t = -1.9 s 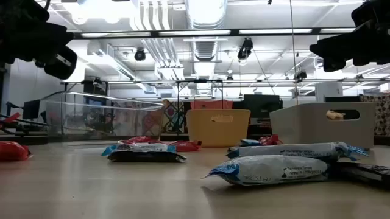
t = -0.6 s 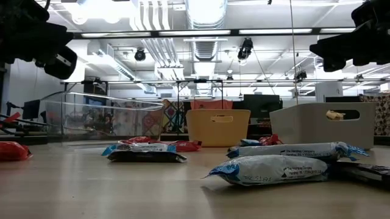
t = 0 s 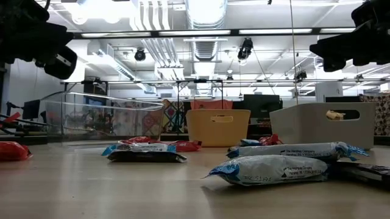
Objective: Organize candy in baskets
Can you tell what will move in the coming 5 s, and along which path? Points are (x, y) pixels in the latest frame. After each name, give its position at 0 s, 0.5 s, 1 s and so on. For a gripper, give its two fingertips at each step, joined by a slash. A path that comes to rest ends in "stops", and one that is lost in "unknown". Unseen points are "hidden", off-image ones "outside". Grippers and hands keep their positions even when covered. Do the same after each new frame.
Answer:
robot's left gripper: (69, 37)/(66, 34) (69, 37)/(66, 34) (69, 37)/(66, 34) (70, 37)/(66, 34) outside (81, 4)/(78, 1) outside (125, 10)/(123, 6) (148, 56)/(147, 54) (152, 118)/(147, 120) (151, 138)/(146, 146)
robot's right gripper: (317, 53)/(311, 56) (317, 53)/(311, 56) (317, 53)/(311, 56) (317, 53)/(311, 56) (308, 51)/(305, 58) (308, 48)/(305, 55) (310, 46)/(306, 54) (312, 44)/(308, 52) (314, 46)/(309, 54) stops

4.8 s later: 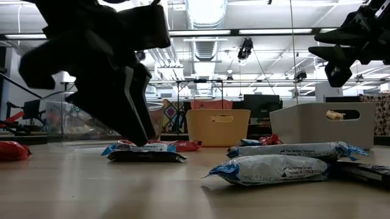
dark brown candy bar: (146, 157) (148, 156) (149, 143) (143, 80) (131, 48) (112, 71) (104, 97) (102, 114) (100, 131) (99, 141) (99, 141)
robot's left gripper: (152, 133)/(146, 141) (148, 155)/(143, 163) (147, 161)/(146, 161) (148, 90)/(148, 90) (128, 43)/(128, 43) (112, 74)/(112, 74) (101, 100)/(101, 100) (101, 113)/(101, 113) (100, 118)/(101, 118) (100, 117)/(101, 118) (139, 57)/(139, 56)
robot's right gripper: (314, 48)/(310, 57) (314, 48)/(310, 57) (314, 48)/(310, 56) (314, 48)/(310, 56) (313, 48)/(310, 57) (314, 49)/(310, 57) (314, 49)/(310, 57) (313, 49)/(310, 58) (314, 49)/(310, 58) (313, 49)/(310, 57) (312, 40)/(308, 49)

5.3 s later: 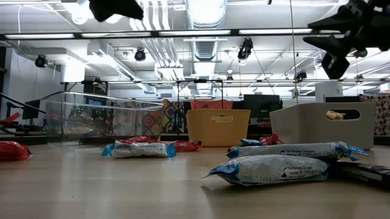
red candy bar: (270, 141) (270, 141) (270, 141) (270, 141) (270, 141) (270, 140) (271, 139) (258, 116) (264, 78) hidden hidden
robot's left gripper: (140, 16)/(140, 14) (125, 8)/(124, 6) (121, 20)/(119, 18) (127, 19)/(126, 18) stops
robot's right gripper: (305, 38)/(302, 47) (289, 63)/(289, 69) (285, 72)/(283, 76) (278, 82)/(272, 84) (287, 121)/(271, 120) (283, 143)/(269, 139) (276, 148)/(274, 148) (261, 114)/(261, 114) (270, 77)/(270, 77) (313, 94)/(313, 94) (309, 99)/(309, 99)

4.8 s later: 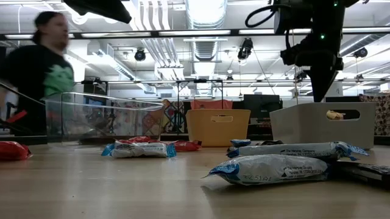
white and blue candy bar: (139, 150) (139, 150) (139, 150) (139, 150) (139, 150) (139, 149) (135, 149) (142, 127) (174, 93) (198, 74) (204, 67)
robot's left gripper: (129, 20)/(129, 18) (130, 17)/(130, 15) (131, 14)/(130, 11) (124, 14)/(123, 11) (136, 74)/(135, 75) (142, 137)/(142, 145) (141, 151)/(140, 155) (149, 130)/(148, 132) (189, 75)/(190, 75) (199, 74)/(201, 74) (205, 65)/(206, 65)
robot's right gripper: (317, 100)/(317, 100) (286, 84)/(286, 84) (289, 61)/(289, 61) (298, 54)/(298, 54) (301, 51)/(301, 51) stops

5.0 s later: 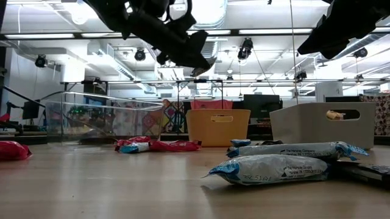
white and blue candy bar: (204, 67) (209, 77) (214, 88) (214, 96) (214, 102) hidden hidden hidden hidden hidden hidden
robot's left gripper: (205, 65)/(206, 65) (212, 66)/(213, 66) (215, 85)/(216, 85) (214, 101)/(215, 102) (213, 101)/(215, 103) (210, 86)/(212, 87) (207, 37)/(207, 35) outside outside outside outside
robot's right gripper: (301, 50)/(301, 50) (301, 50)/(301, 50) (302, 54)/(302, 54) (305, 60)/(304, 60) (304, 60)/(304, 60) (308, 51)/(308, 52) (358, 28)/(358, 29) outside outside outside outside

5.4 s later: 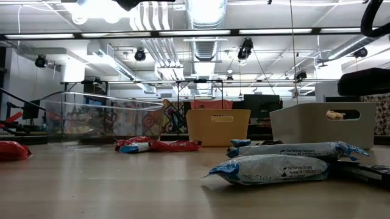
dark brown candy bar: hidden hidden (253, 39) (227, 40) (227, 40) (227, 40) (225, 39) (191, 45) (138, 56) (120, 90) (117, 106)
robot's left gripper: outside (176, 2)/outside (201, 8)/(203, 4) (206, 12)/(217, 2) (210, 23)/(223, 15) (219, 27)/(224, 24) (219, 26)/(220, 26) (198, 26)/(198, 26) (136, 46)/(136, 46) (122, 81)/(122, 81) (121, 100)/(121, 100)
robot's right gripper: outside (368, 95)/(362, 95) (244, 42)/(244, 42) (229, 48)/(230, 48) (229, 49)/(230, 48) (229, 49)/(230, 49) (228, 49)/(230, 48) (223, 39)/(228, 39) (225, 39)/(229, 38) (228, 42)/(232, 41) (234, 48)/(237, 47)

